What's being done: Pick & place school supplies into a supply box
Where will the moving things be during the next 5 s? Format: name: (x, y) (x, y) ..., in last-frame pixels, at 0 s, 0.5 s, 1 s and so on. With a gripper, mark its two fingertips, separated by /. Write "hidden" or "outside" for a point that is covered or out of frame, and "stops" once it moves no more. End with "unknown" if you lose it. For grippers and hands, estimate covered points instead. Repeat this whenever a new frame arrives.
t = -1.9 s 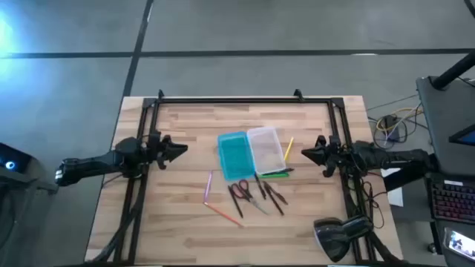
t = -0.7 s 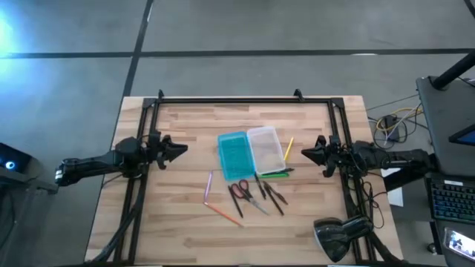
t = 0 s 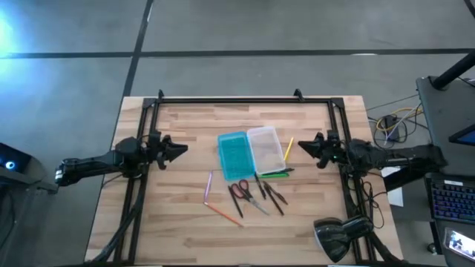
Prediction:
red-handled scissors: (248, 196) (248, 196) (248, 196) (248, 196) (248, 196) (248, 196) (248, 195) (253, 188) (262, 171) (272, 154) (269, 148)
robot's right gripper: (297, 143)/(297, 143) (273, 165)/(273, 165) (260, 180)/(260, 180) (246, 193)/(246, 193) (241, 199)/(243, 196) (240, 193)/(245, 186) (241, 191)/(246, 186) (249, 193)/(251, 191) (259, 189)/(261, 187) (268, 146)/(272, 144) (262, 137)/(265, 135)

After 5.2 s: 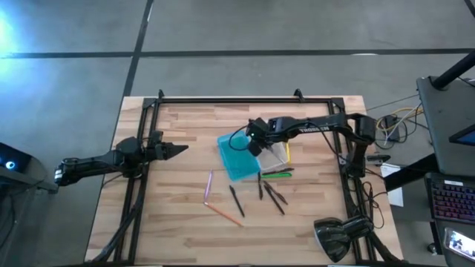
purple pen: (208, 187) (208, 187) (208, 187) (208, 187) (208, 187) (208, 186) (207, 185) (207, 183) (231, 164) (257, 143) (273, 141)
robot's left gripper: (188, 148)/(188, 148) (188, 148)/(188, 148) (188, 151)/(188, 151) (192, 160)/(194, 160) (208, 176)/(211, 176) (210, 185)/(216, 187) (210, 185)/(216, 188) (212, 183)/(213, 183) (238, 154)/(238, 154) (263, 143)/(264, 142) (273, 140)/(275, 140)
robot's right gripper: (259, 139)/(262, 136) (257, 139)/(259, 136) (255, 143)/(260, 135) (267, 146)/(273, 139) (288, 151)/(294, 144) (291, 149)/(297, 142) (287, 151)/(292, 144) (287, 152)/(292, 145) (290, 143)/(296, 138) (293, 139)/(300, 135) (300, 139)/(308, 135)

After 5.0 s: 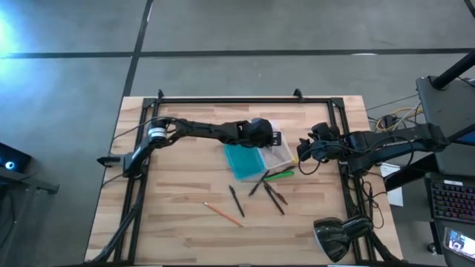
orange pencil: (223, 214) (223, 214) (223, 214) (223, 214) (222, 212) (224, 203) (243, 167) (265, 136) (270, 145) (272, 147) (272, 148)
robot's left gripper: (273, 139)/(275, 139) (260, 156)/(263, 162) (232, 205)/(229, 212) (225, 205)/(222, 212) (221, 208)/(220, 210) (219, 201)/(219, 201) (245, 154)/(245, 154) (268, 130)/(268, 130) (270, 141)/(270, 141) (272, 141)/(270, 144) (259, 137)/(258, 143)
robot's right gripper: (300, 139)/(308, 135) (301, 140)/(308, 135) (301, 142)/(308, 136) (301, 142)/(307, 136) (301, 142)/(308, 136) (301, 141)/(308, 135) (306, 130)/(313, 125) (307, 129)/(315, 124) stops

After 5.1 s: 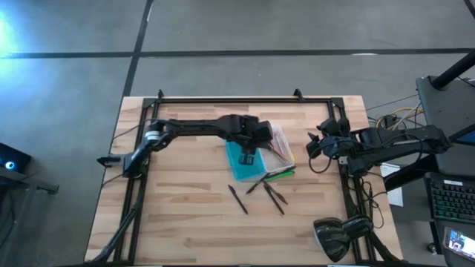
clear supply box with teal lid: (259, 152) (259, 152) (260, 152) (261, 152) (258, 151) (252, 152) (243, 152) stops
red-handled scissors: (269, 146) (269, 146) (270, 146) (272, 145) (269, 143) (263, 144) (255, 145) stops
purple pen: (280, 145) (280, 145) (280, 145) (282, 144) (279, 141) (273, 142) (265, 144) stops
orange pencil: (272, 148) (272, 148) (273, 148) (275, 146) (273, 143) (268, 144) (260, 145) stops
yellow pen: (290, 151) (290, 151) (290, 151) hidden (298, 149) (298, 149) (298, 149) (298, 149) (297, 149) (291, 144) (271, 139)
robot's left gripper: (254, 141)/(253, 147) (238, 177)/(236, 182) (228, 175)/(228, 181) (219, 171)/(220, 177) stops
robot's right gripper: (309, 133)/(316, 128) (305, 147)/(312, 142) (293, 143)/(299, 139) (287, 150)/(293, 145) (286, 142)/(291, 139) (287, 146)/(288, 146) (281, 142)/(283, 140) (290, 147)/(297, 142) (293, 151)/(297, 148) (290, 142)/(290, 142) (264, 135)/(265, 135)

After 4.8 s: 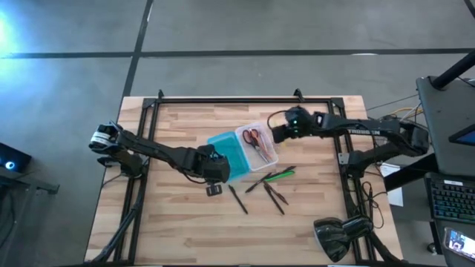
yellow pen: (284, 136) (252, 144) (247, 148) (247, 148) (247, 148) (247, 148) (247, 148) hidden hidden (247, 148) hidden
black pen: (238, 200) (238, 200) (238, 200) (238, 200) (238, 200) (237, 200) (240, 204) (256, 180) (263, 158) (261, 149) (260, 145)
robot's left gripper: (221, 169)/(222, 174) (221, 170)/(222, 175) (235, 190)/(233, 196) (246, 201)/(243, 206) (244, 198)/(240, 203) (238, 198)/(236, 199) (241, 201)/(241, 201) (253, 192)/(253, 193) (262, 140)/(263, 139) (255, 141)/(258, 140) (259, 166)/(260, 168)
robot's right gripper: (276, 133)/(277, 133) (254, 138)/(257, 137) (267, 145)/(272, 141) (282, 150)/(288, 143) (283, 152)/(291, 143) (284, 150)/(291, 142) (285, 151)/(293, 144) (288, 147)/(295, 141) (296, 139)/(304, 134) (295, 140)/(303, 135) (296, 160)/(299, 150)

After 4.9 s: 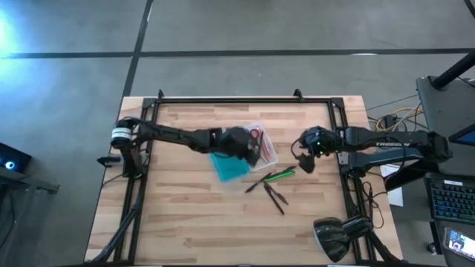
black pen: (258, 183) (258, 183) (258, 183) (258, 183) (258, 183) (258, 183) (258, 183) (258, 182) (259, 183) (261, 181) (262, 161)
robot's left gripper: (259, 154)/(261, 155) (245, 179)/(247, 182) (254, 186)/(257, 189) (258, 187)/(260, 190) (259, 190)/(259, 190) (261, 181)/(261, 181) (255, 180)/(259, 184) (253, 181)/(258, 186) (254, 182)/(254, 183) (262, 188)/(262, 188) (267, 155)/(267, 155)

